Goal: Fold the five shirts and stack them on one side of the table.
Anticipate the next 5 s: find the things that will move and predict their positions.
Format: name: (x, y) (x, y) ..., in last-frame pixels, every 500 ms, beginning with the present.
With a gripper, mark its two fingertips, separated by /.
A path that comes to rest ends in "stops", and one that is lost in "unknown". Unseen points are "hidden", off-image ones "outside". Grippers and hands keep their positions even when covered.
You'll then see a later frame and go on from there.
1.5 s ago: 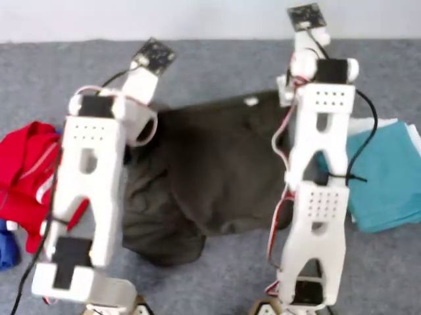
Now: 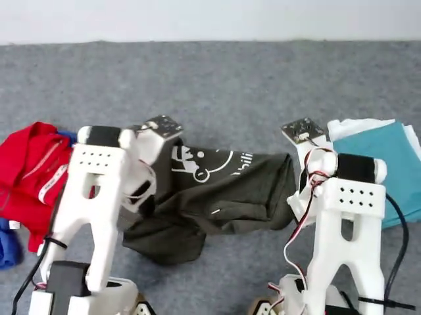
left gripper: (126, 196)/(145, 203) (118, 195)/(138, 206) (110, 195)/(131, 209) (106, 197)/(125, 211) (116, 206)/(121, 209) (123, 195)/(128, 198) (134, 182)/(139, 185) (144, 182)/(149, 186) (146, 182)/(151, 186) (146, 182)/(151, 186) (144, 166)/(149, 169)
right gripper: (293, 203)/(305, 199) (289, 205)/(302, 200) (284, 207)/(300, 200) (281, 209)/(298, 200) (281, 209)/(298, 200) (279, 207)/(296, 198) (268, 202)/(286, 193) (245, 212)/(263, 202) (234, 217)/(252, 206) (237, 219)/(243, 217) (244, 189)/(249, 187)

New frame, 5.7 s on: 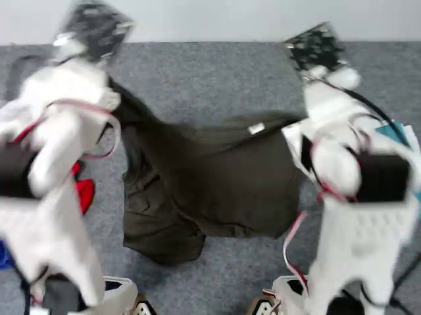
dark olive printed shirt: (201, 176) (249, 219) (236, 221) (216, 198) (224, 189) (232, 196) (235, 197) (235, 196) (212, 175) (199, 167) (193, 167)
left gripper: (101, 77)/(109, 79) (0, 118)/(6, 117) (105, 132)/(112, 133) (93, 141)/(101, 143) (103, 164)/(111, 166) (154, 189)/(162, 194) (186, 202)/(199, 222) (189, 221)/(193, 225) (142, 171)/(146, 173) (145, 157)/(151, 163) (179, 164)/(187, 178)
right gripper: (295, 121)/(302, 118) (337, 144)/(348, 140) (291, 158)/(301, 153) (219, 107)/(229, 102) (258, 84)/(264, 81) (298, 97)/(304, 96) (328, 105)/(334, 105) (328, 106)/(334, 106) (328, 106)/(341, 107) (322, 116)/(340, 117) (311, 131)/(332, 131)

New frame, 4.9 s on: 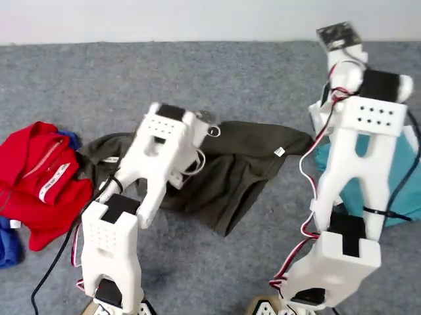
dark olive printed shirt: (193, 167) (192, 167) (190, 166) (190, 165) (189, 165) (187, 165) (185, 166) (182, 167) (184, 166) (189, 163) (215, 177)
left gripper: (175, 166)/(182, 179) (198, 157)/(207, 173) (207, 148)/(218, 163) (198, 139)/(207, 150) (189, 130)/(195, 136) (183, 126)/(188, 129) (182, 129)/(187, 132) (181, 132)/(186, 135) (177, 124)/(183, 128) (172, 110)/(179, 113) (124, 99)/(132, 103)
right gripper: (314, 130)/(335, 130) (302, 137)/(322, 135) (294, 142)/(314, 139) (292, 146)/(311, 143) (290, 150)/(309, 146) (283, 157)/(300, 153) (269, 169)/(282, 166) (254, 181)/(263, 178) (253, 169)/(260, 166) (261, 140)/(267, 137) (289, 123)/(298, 119)

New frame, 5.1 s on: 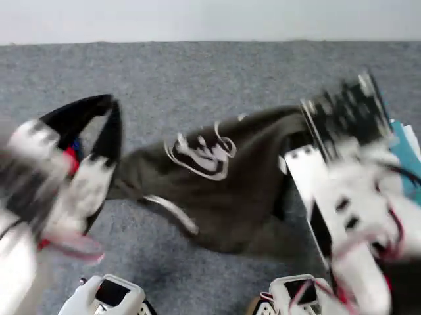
dark olive printed shirt: (224, 182) (228, 188) (195, 161) (203, 168) (210, 171) (213, 171) (213, 171) (213, 171) (213, 171) (211, 169) (211, 165)
left gripper: (109, 97)/(117, 101) (141, 118)/(149, 121) (107, 114)/(114, 117) (151, 153)/(159, 158) (186, 180)/(196, 192) (204, 198)/(215, 217) (202, 211)/(214, 234) (202, 217)/(213, 240) (214, 221)/(218, 226) (204, 181)/(209, 185) (178, 130)/(184, 133)
right gripper: (297, 121)/(307, 117) (282, 129)/(291, 123) (182, 75)/(191, 70) (220, 85)/(227, 81) (260, 90)/(266, 88) (284, 95)/(290, 93) (288, 97)/(294, 96) (288, 97)/(294, 96) (288, 97)/(294, 96) (285, 97)/(291, 96) (289, 91)/(295, 90)

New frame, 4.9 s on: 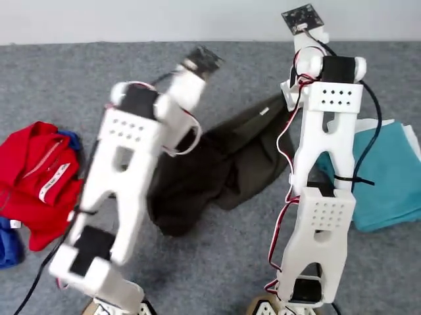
dark olive printed shirt: (210, 167) (215, 155) (196, 151) (184, 152) (235, 213) (240, 212) (221, 210) (215, 213) stops
left gripper: (185, 136)/(191, 139) (149, 108)/(156, 111) (103, 79)/(111, 81) (24, 64)/(36, 64) outside (65, 63)/(74, 66) (107, 91)/(114, 93) (172, 161)/(180, 166) (196, 185)/(204, 195) (207, 195)/(218, 210) (219, 205)/(232, 226)
right gripper: (287, 96)/(293, 95) (299, 69)/(306, 68) (307, 98)/(314, 95) (330, 123)/(341, 120) (333, 135)/(344, 133) (283, 115)/(294, 111) (235, 86)/(242, 83) (257, 106)/(263, 104) (268, 119)/(274, 117) (273, 127)/(279, 125) (278, 135)/(284, 133)

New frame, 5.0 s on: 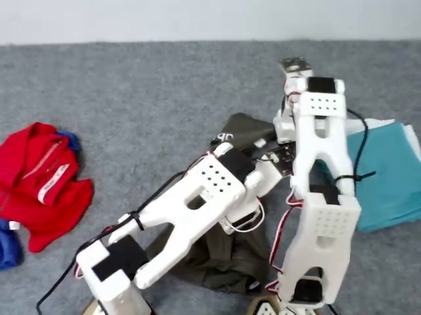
dark olive printed shirt: (216, 215) (228, 209) (228, 209) (229, 209) (234, 209) (238, 209) stops
left gripper: (219, 205)/(232, 226) (225, 213)/(236, 234) (227, 219)/(235, 233) (224, 220)/(230, 229) (222, 224)/(228, 236) (219, 227)/(226, 243) (217, 235)/(222, 245) (206, 213)/(214, 228) (213, 234)/(222, 256) (221, 260)/(226, 271) (218, 255)/(223, 264)
right gripper: (278, 135)/(284, 133) (313, 137)/(318, 137) (313, 138)/(318, 138) (314, 138)/(320, 139) (325, 138)/(330, 140) (335, 139)/(340, 141) (341, 139)/(347, 141) stops

